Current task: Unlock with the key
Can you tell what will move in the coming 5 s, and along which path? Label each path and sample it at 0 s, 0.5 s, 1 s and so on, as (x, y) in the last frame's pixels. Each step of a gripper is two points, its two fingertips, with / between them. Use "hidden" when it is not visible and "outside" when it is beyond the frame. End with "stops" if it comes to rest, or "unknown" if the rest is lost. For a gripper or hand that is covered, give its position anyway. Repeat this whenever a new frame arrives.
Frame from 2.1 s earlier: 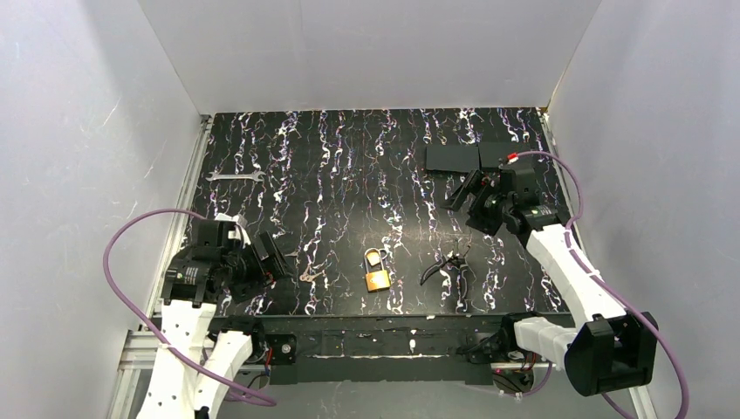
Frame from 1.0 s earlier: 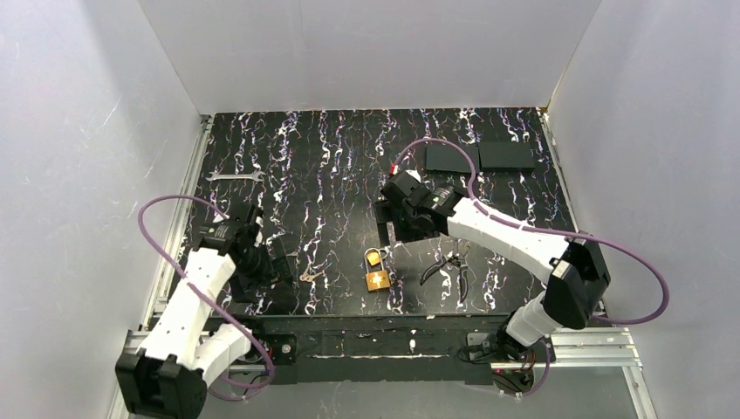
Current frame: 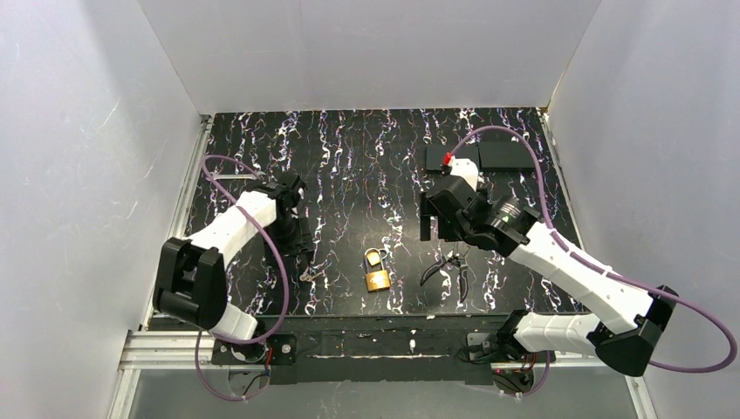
robot's left gripper: (286, 271)/(307, 265) (293, 270)/(311, 267) (296, 275)/(311, 271) (301, 280)/(313, 274) (301, 282)/(312, 276) (295, 283)/(310, 274) (301, 281)/(307, 278) (298, 282)/(307, 277) (291, 283)/(306, 274) (303, 285)/(313, 278) (299, 287)/(309, 281)
robot's right gripper: (424, 227)/(462, 226) (436, 237)/(474, 235) stops

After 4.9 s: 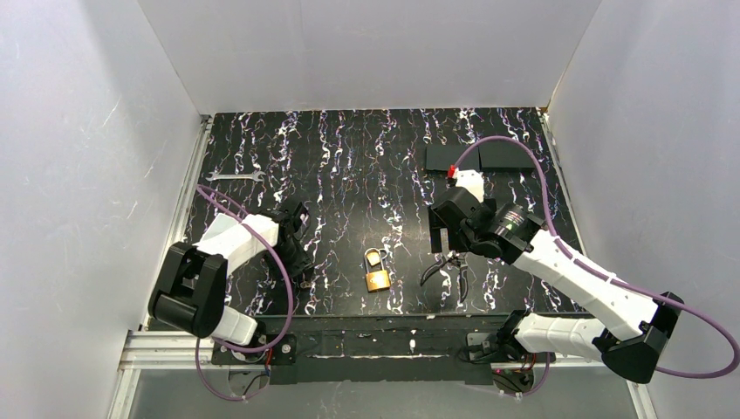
small metal key on ring: (306, 281) (307, 282) (307, 284) (308, 285) (309, 279) (312, 268) (314, 258) (338, 225) (351, 186) (360, 179) (368, 173)
robot's left gripper: (294, 290)/(307, 282) (297, 289)/(306, 283) (305, 281)/(305, 281) (290, 273)/(304, 267) (297, 281)/(314, 280) (308, 284)/(308, 284) (312, 271)/(312, 271) (329, 248)/(329, 248) (350, 202)/(350, 202) (358, 175)/(358, 175) (366, 169)/(366, 169)
robot's right gripper: (437, 240)/(476, 236) (438, 242)/(476, 238) (438, 242)/(476, 238) (436, 243)/(474, 238) (434, 244)/(472, 240) (438, 246)/(476, 242) (436, 246)/(474, 241) (403, 231)/(436, 223) (409, 169)/(438, 184) (395, 177)/(402, 209) (380, 164)/(380, 196)

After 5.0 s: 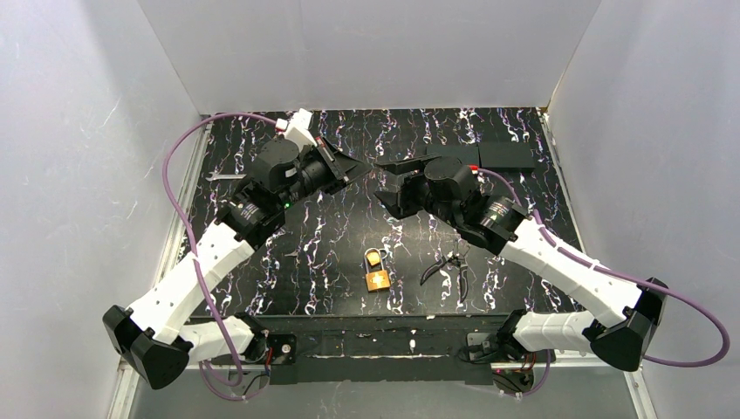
small metal key on ring: (369, 172) (372, 178) (375, 181) (377, 180) (378, 173) (379, 167) (379, 161) (379, 154) (383, 143) (385, 143) (386, 149)
robot's left gripper: (370, 165)/(370, 165) (371, 170)/(371, 170) (371, 175)/(371, 175) (369, 176)/(370, 175) (356, 189)/(374, 178) (338, 179)/(355, 178) (349, 169)/(364, 167) (358, 153)/(367, 152) (368, 143)/(374, 141) (379, 144)/(384, 141) (386, 146)/(388, 145)
robot's right gripper: (378, 163)/(377, 191) (382, 171)/(381, 183) (384, 175)/(384, 177) (389, 169)/(389, 169) (392, 141)/(392, 141) (384, 109)/(384, 109) (377, 135)/(377, 135) (382, 120)/(382, 120) stops

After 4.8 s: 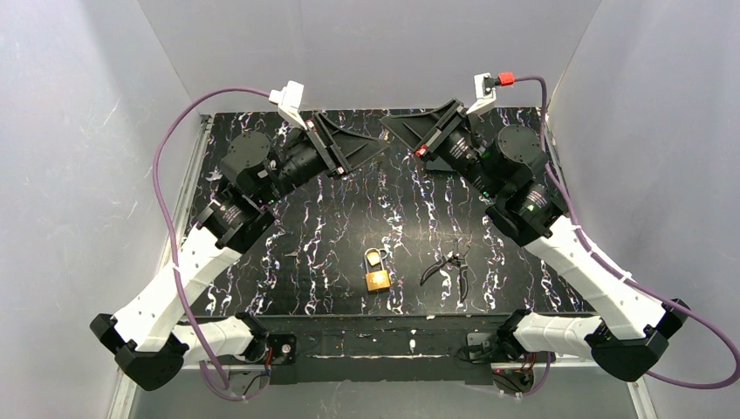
small metal key on ring: (385, 146) (387, 154) (388, 161) (385, 158) (380, 214) (369, 258) (348, 274) (324, 278) (305, 275) (294, 277) (294, 276)
robot's left gripper: (380, 145)/(385, 142) (387, 146)/(388, 145) (388, 150)/(389, 150) (384, 167)/(384, 167) (380, 222)/(380, 222) (366, 262)/(366, 262) (336, 277)/(336, 277) (314, 268)/(315, 268) (296, 274)/(297, 274) stops
robot's right gripper: (384, 118)/(384, 118) (386, 119)/(386, 119) (390, 125)/(390, 125) (394, 131)/(405, 139) (418, 141)/(433, 151) (412, 171)/(441, 180) (396, 234)/(431, 237) (370, 268)/(404, 265) (365, 279)/(397, 272) (363, 279)/(393, 273) (365, 281)/(389, 275)

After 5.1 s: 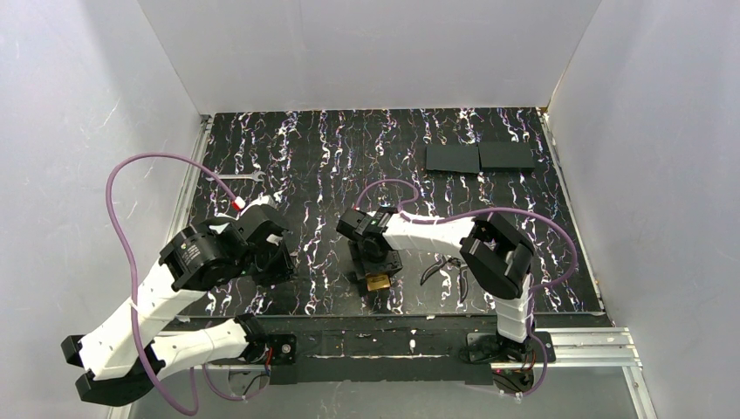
small metal key on ring: (295, 275) (297, 275) (298, 271) (303, 253) (300, 228) (283, 229) (307, 231) (330, 224) (341, 215) (347, 205) (349, 202)
large brass padlock: (376, 271) (377, 272) (377, 269) (368, 245) (362, 207) (349, 190) (356, 186) (359, 183) (362, 182) stops
robot's left gripper: (297, 275)/(297, 275) (298, 274)/(298, 274) (297, 269)/(298, 269) (299, 252)/(299, 252) (294, 233)/(295, 233) (284, 233)/(284, 233) (309, 234)/(310, 234) (332, 227)/(332, 227) (337, 219)/(337, 219) (341, 209)/(341, 209) (347, 205)/(348, 205)
robot's right gripper: (365, 281)/(389, 275) (368, 281)/(388, 276) (369, 278)/(390, 273) (352, 246)/(375, 246) (347, 197)/(367, 211) (333, 176)/(346, 201) (346, 173)/(356, 197) (346, 170)/(357, 194) (347, 166)/(357, 190) (355, 166)/(364, 189) (356, 168)/(365, 191)

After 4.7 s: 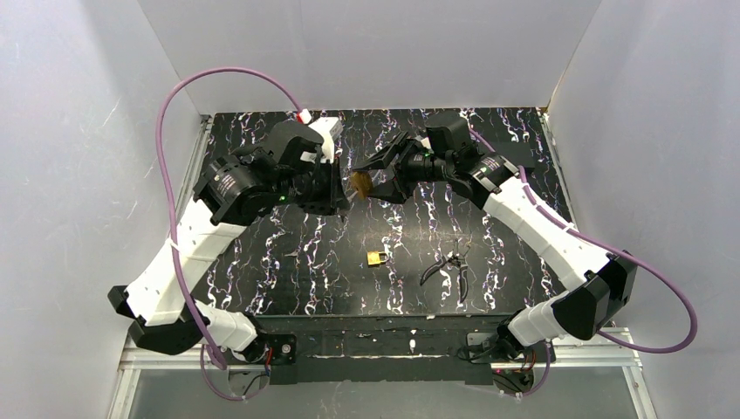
small metal key on ring: (349, 201) (348, 202) (348, 202) (349, 199) (352, 197) (350, 198) (340, 201) hidden hidden (359, 204) (360, 184)
large brass padlock: (368, 182) (368, 182) (368, 181) (370, 179) (375, 179) (384, 189) (391, 200) (390, 204) (386, 205) (382, 201) (382, 199)
robot's left gripper: (346, 206)/(346, 206) (348, 202)/(348, 202) (347, 203)/(347, 203) (348, 202)/(349, 202) (351, 198)/(351, 198) (332, 208)/(332, 208) (337, 203)/(337, 204) (345, 192)/(345, 192) (349, 200)/(349, 200) (355, 191)/(355, 191) (352, 183)/(351, 184)
robot's right gripper: (356, 168)/(365, 191) (356, 168)/(365, 191) (356, 168)/(366, 191) (357, 168)/(367, 190) (360, 165)/(372, 187) (382, 180)/(396, 202) (380, 195)/(394, 218) (377, 197)/(389, 221) (374, 199)/(383, 224) (371, 190)/(379, 216) (373, 190)/(381, 216)

